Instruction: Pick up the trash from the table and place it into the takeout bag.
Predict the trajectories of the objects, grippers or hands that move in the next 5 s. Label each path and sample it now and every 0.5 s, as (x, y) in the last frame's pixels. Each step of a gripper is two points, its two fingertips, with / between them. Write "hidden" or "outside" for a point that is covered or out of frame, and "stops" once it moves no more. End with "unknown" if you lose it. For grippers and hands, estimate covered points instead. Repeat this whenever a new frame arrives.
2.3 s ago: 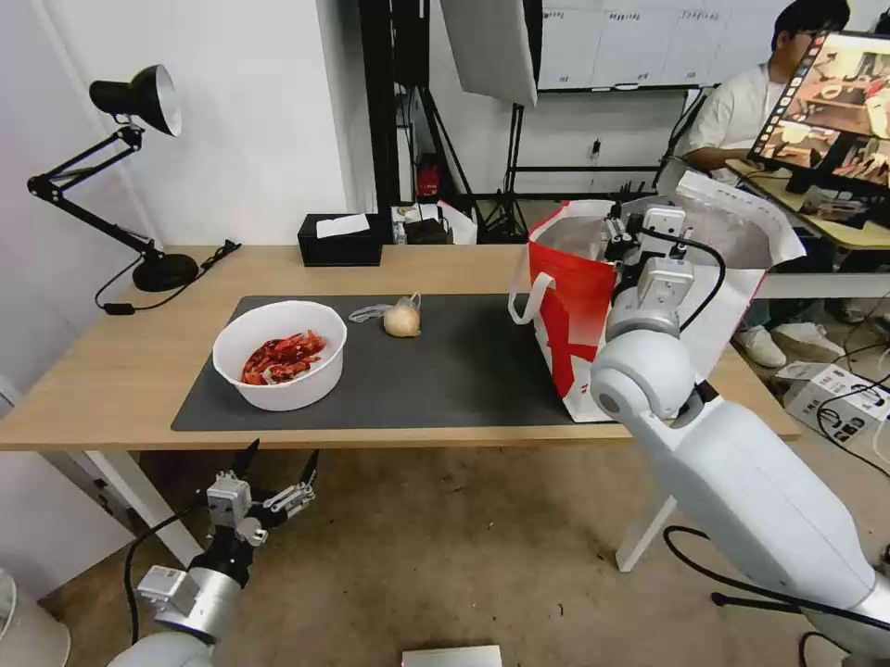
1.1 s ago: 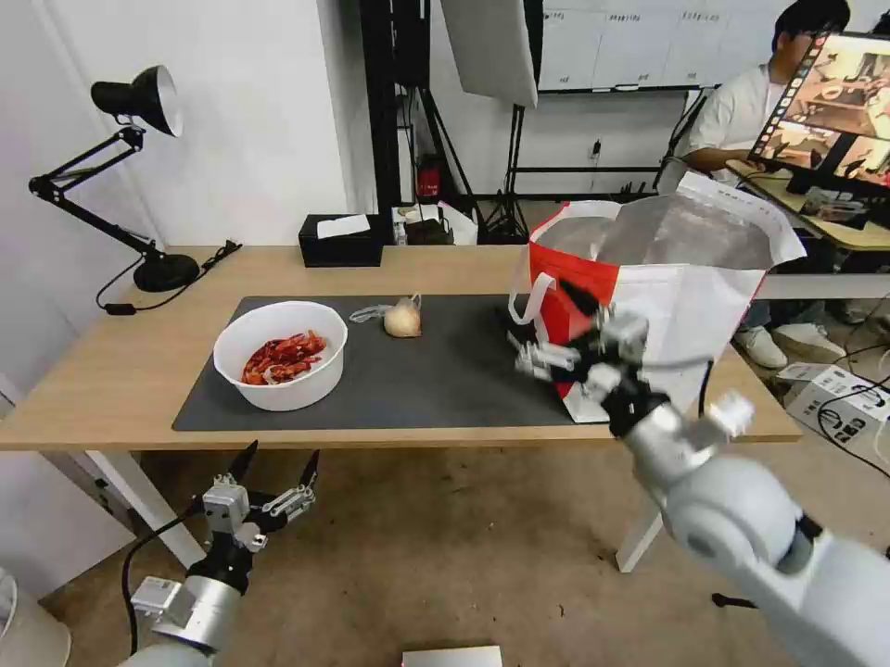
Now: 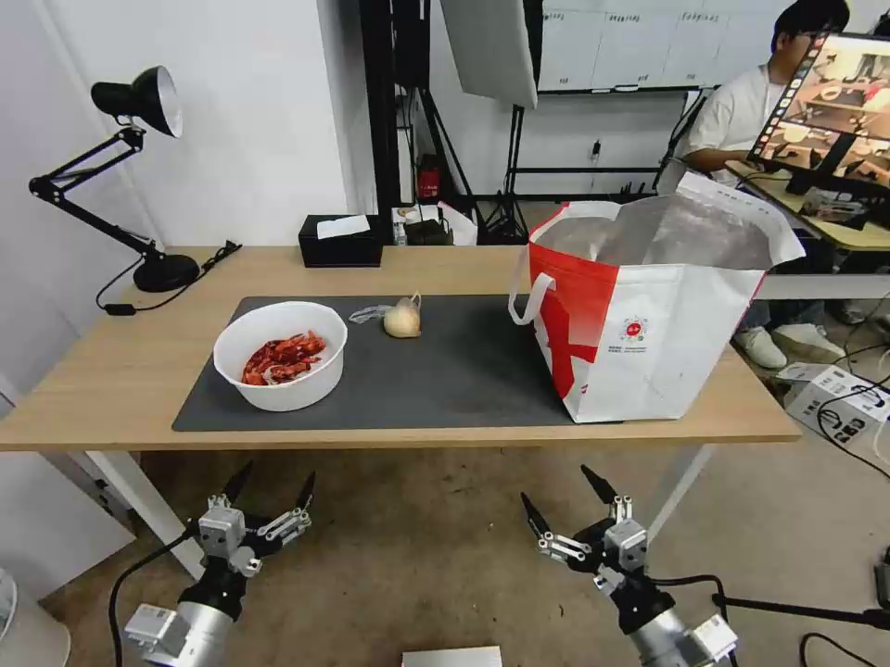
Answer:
beige food scrap in clear plastic wrap: (398, 318) (398, 318) (398, 318) (398, 318) (398, 318) (398, 318) (400, 316) (410, 307) (440, 285) (518, 252) (596, 219)
robot's left gripper: (250, 466)/(314, 476) (248, 463)/(313, 473) (246, 466)/(311, 476) (237, 466)/(303, 475) (229, 462)/(296, 471) (235, 464)/(302, 473) (237, 465)/(304, 474) (241, 466)/(308, 476) (250, 469)/(317, 480) (252, 472)/(320, 484) (263, 473)/(331, 487)
robot's right gripper: (583, 470)/(525, 497) (539, 398)/(482, 431) (479, 317)/(426, 342) (428, 284)/(379, 302) (413, 292)/(368, 308) (432, 308)/(388, 322) (421, 313)/(394, 321) (419, 312)/(415, 313) (436, 295)/(433, 296) (532, 215)/(528, 216) (646, 206)/(643, 206)

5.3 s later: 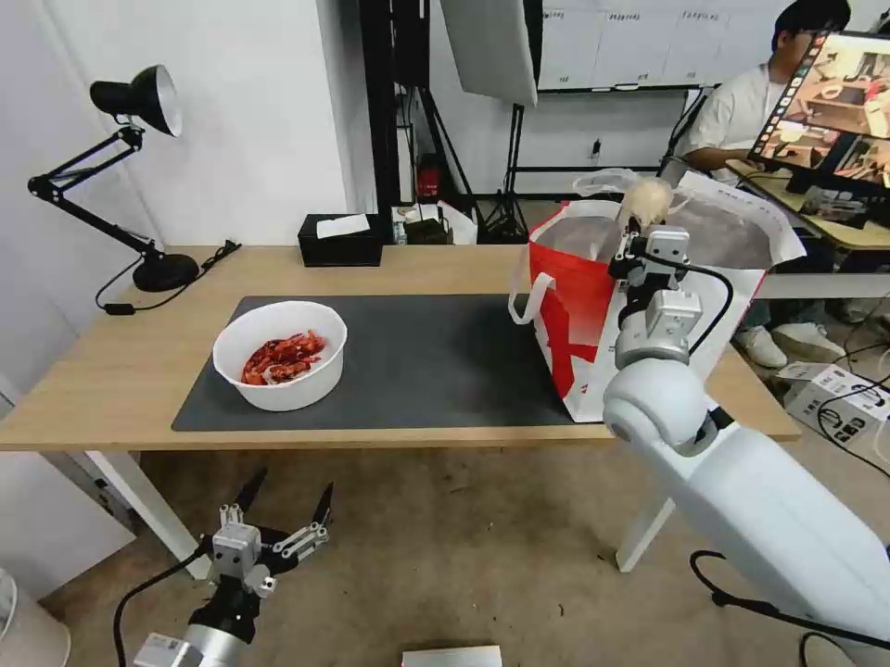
robot's left gripper: (263, 473)/(332, 487) (264, 472)/(333, 487) (263, 470)/(332, 484) (265, 470)/(334, 484) (275, 472)/(342, 485) (272, 471)/(340, 484) (269, 470)/(336, 483) (269, 470)/(336, 484) (267, 469)/(335, 483) (263, 464)/(332, 477) (222, 401)/(293, 412)
robot's right gripper: (655, 212)/(639, 211) (687, 215)/(625, 212) (699, 227)/(621, 223) (669, 199)/(588, 204) (606, 262)/(534, 287) (601, 363)/(536, 391) (611, 429)/(547, 454) (637, 478)/(568, 488) (644, 471)/(574, 479) stops

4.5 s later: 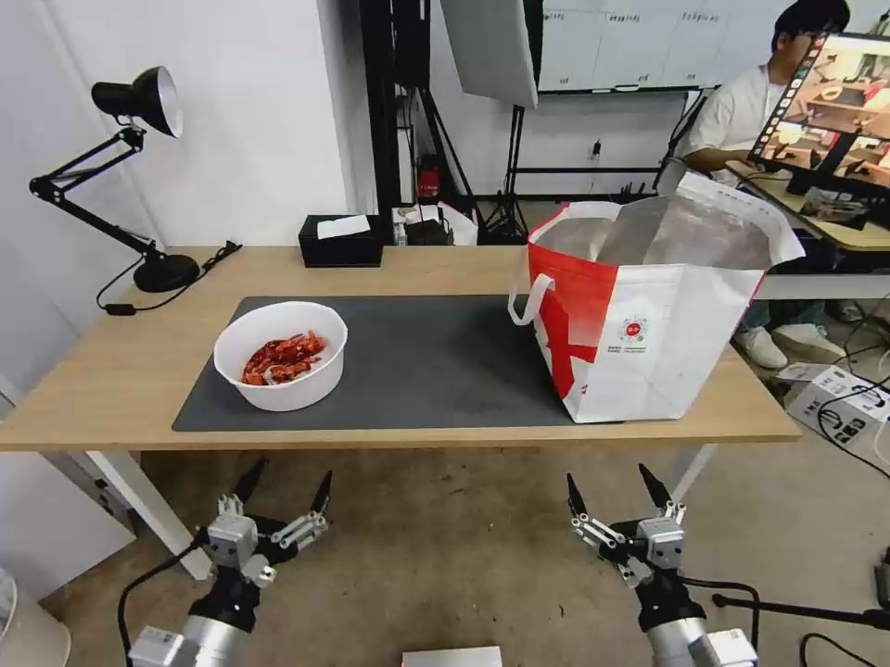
white bowl of crayfish shells: (280, 354) (280, 354) (280, 354) (280, 354) (280, 354) (280, 354) (280, 354) (284, 362) (308, 347) (352, 313) (400, 280)
robot's left gripper: (263, 464)/(332, 477) (222, 401)/(293, 412) (220, 341)/(278, 347) (164, 344)/(224, 342) (187, 359)/(241, 351) (201, 362)/(254, 352) (215, 359)/(243, 353) (234, 361)/(234, 361) (254, 339)/(254, 339) (302, 294)/(302, 294) (343, 264)/(344, 264)

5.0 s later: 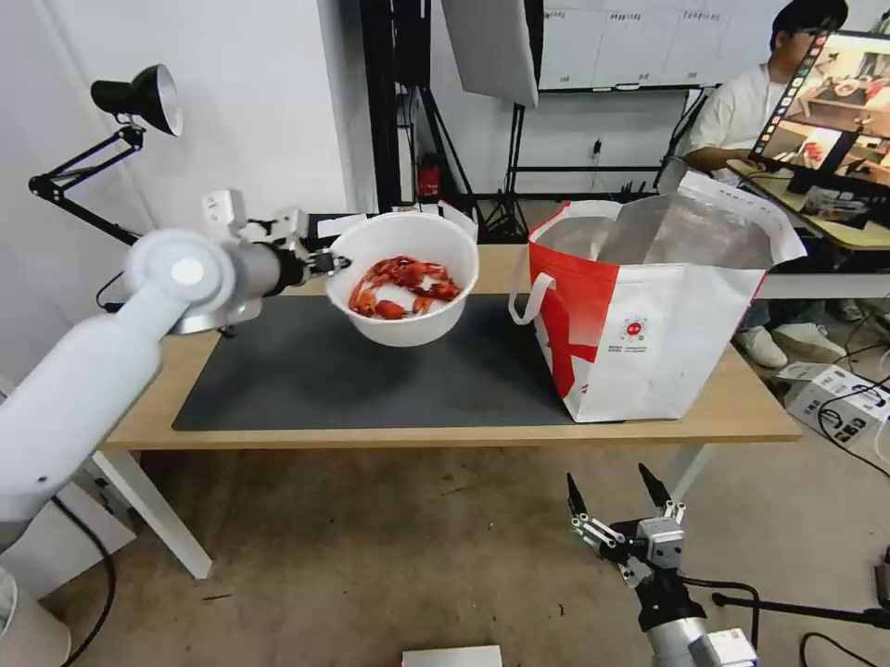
white bowl of crayfish shells: (403, 278) (460, 229) (495, 188) (553, 172) (637, 177) (652, 187) (638, 211) (628, 240) (617, 269) (605, 299) hidden
robot's left gripper: (346, 263)/(346, 263) (403, 191)/(403, 191) (432, 172)/(433, 172) (479, 157)/(479, 157) (576, 156)/(577, 156) (586, 146)/(586, 146) (578, 184)/(578, 184) (575, 229)/(575, 229) (582, 242)/(589, 243) (576, 234)/(617, 239) (509, 199)/(570, 200)

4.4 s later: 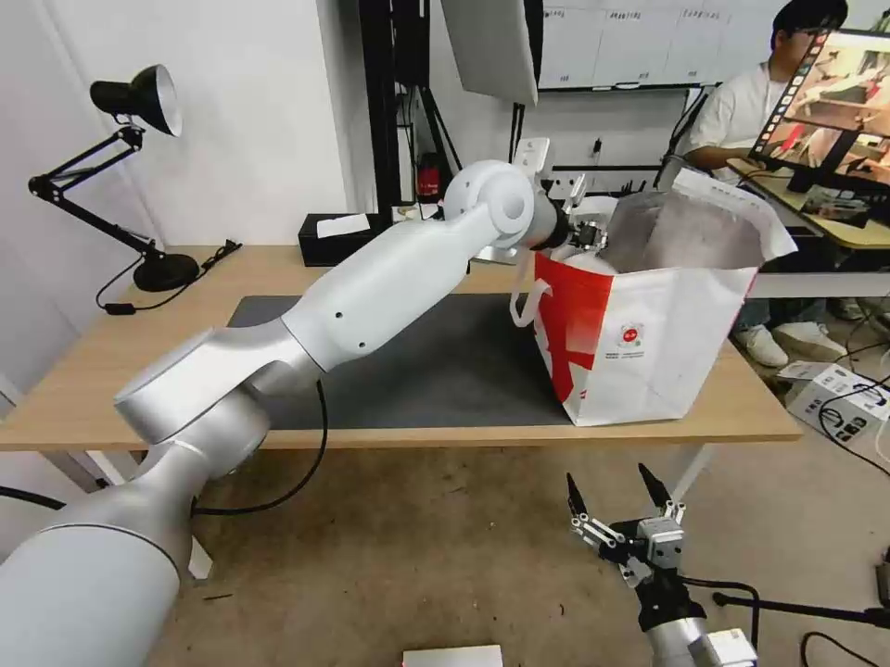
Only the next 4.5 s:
robot's left gripper: (579, 239)/(611, 243) (536, 203)/(598, 204) (437, 263)/(489, 263) (332, 321)/(381, 322) (273, 351)/(324, 352) (211, 371)/(272, 377) (158, 396)/(229, 399) (156, 435)/(230, 436) (157, 455)/(230, 455) (156, 459)/(229, 458)

